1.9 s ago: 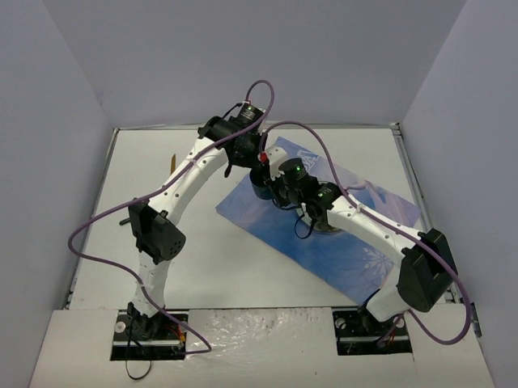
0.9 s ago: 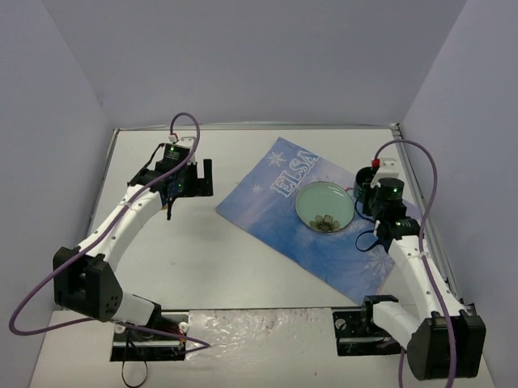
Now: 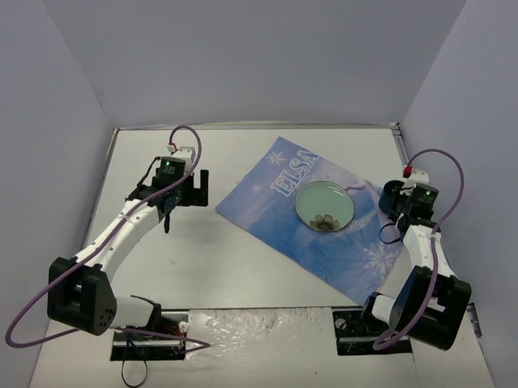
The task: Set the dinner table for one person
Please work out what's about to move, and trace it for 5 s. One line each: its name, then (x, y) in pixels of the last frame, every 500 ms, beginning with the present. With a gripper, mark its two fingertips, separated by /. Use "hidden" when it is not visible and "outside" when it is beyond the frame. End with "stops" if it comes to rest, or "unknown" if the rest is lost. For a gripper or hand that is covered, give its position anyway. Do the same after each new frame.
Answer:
gold fork with dark handle: hidden hidden hidden hidden hidden hidden (146, 212) (146, 212) (146, 212) (150, 214) (161, 221)
robot's left gripper: (178, 195)/(205, 197) (178, 195)/(205, 197) (177, 195)/(205, 197) (176, 195)/(204, 197) (178, 199)/(205, 201) (162, 196)/(190, 195) (147, 192)/(172, 188) (125, 207)/(149, 201) (124, 219)/(148, 217) (137, 217)/(151, 216) (160, 225)/(168, 224)
robot's right gripper: (394, 209)/(396, 210) (397, 212)/(399, 213) (397, 212)/(399, 213) (395, 212)/(406, 214) (392, 172)/(419, 175) (356, 147)/(385, 147) (318, 176)/(344, 171) (316, 185)/(341, 177) (312, 191)/(336, 181) stops

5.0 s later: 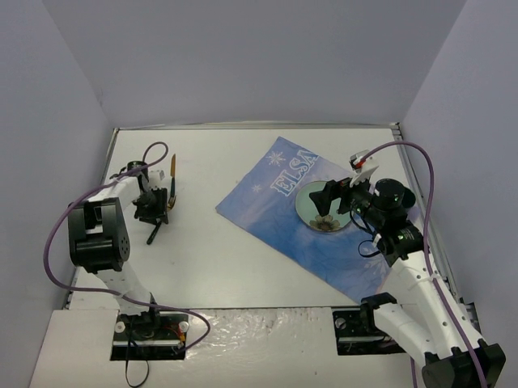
gold fork with dark handle: (161, 221) (164, 222) (165, 224) (216, 191) (258, 185) (274, 187) (272, 190) stops
robot's left gripper: (160, 224)/(167, 223) (162, 232)/(168, 231) (165, 232)/(167, 232) (212, 205)/(213, 205) (266, 194)/(267, 195) (273, 187)/(274, 188) (268, 197)/(269, 198) (266, 197)/(267, 197) (266, 197)/(267, 197) (261, 194)/(268, 198) (238, 165)/(261, 172)
robot's right gripper: (311, 194)/(336, 184) (310, 195)/(335, 184) (311, 196)/(335, 185) (312, 197)/(337, 187) (321, 196)/(349, 188) (327, 198)/(355, 191) stops

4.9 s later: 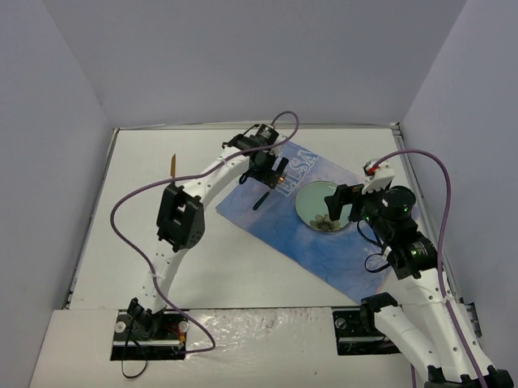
gold knife with dark handle: (173, 175) (173, 175) (173, 175) (172, 176) (171, 181) (172, 188) (190, 206) (207, 223) (210, 226) (210, 226) hidden
robot's left gripper: (252, 176)/(272, 186) (177, 155)/(202, 153) (165, 177)/(178, 174) (173, 179)/(173, 179) (172, 188)/(172, 188) (174, 193)/(174, 193) (191, 208)/(191, 208) (209, 238)/(220, 236) (157, 221)/(184, 213) (141, 238)/(170, 228) (138, 237)/(167, 228)
robot's right gripper: (327, 198)/(355, 192) (324, 197)/(352, 191) (323, 197)/(351, 191) (322, 197)/(351, 192) (323, 197)/(351, 191) (323, 200)/(350, 193) (323, 202)/(351, 194) (317, 205)/(343, 198) (265, 223)/(290, 216) (204, 231)/(225, 223) (209, 232)/(219, 228)

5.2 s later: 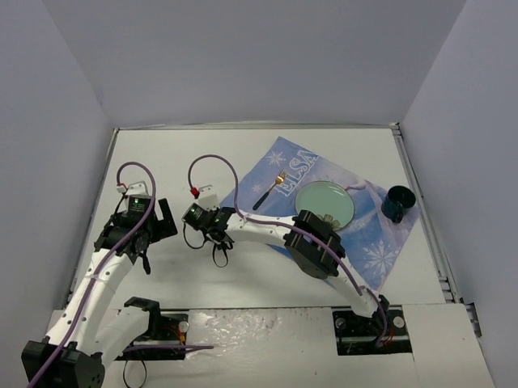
robot's left gripper: (138, 237)/(168, 228) (140, 236)/(170, 227) (145, 235)/(174, 227) (146, 234)/(175, 226) (146, 233)/(175, 225) (146, 232)/(175, 224) (145, 232)/(175, 224) (147, 232)/(176, 225) (152, 228)/(182, 224) (123, 218)/(156, 210) (110, 238)/(144, 229)
robot's right gripper: (214, 230)/(215, 230) (240, 232)/(241, 232) (313, 223)/(314, 223) (349, 228)/(350, 229) (362, 241)/(363, 241) (363, 246)/(364, 247) (363, 245)/(364, 245) (358, 237)/(372, 242) (377, 185)/(409, 199) (422, 191)/(460, 209) (442, 219)/(478, 240)

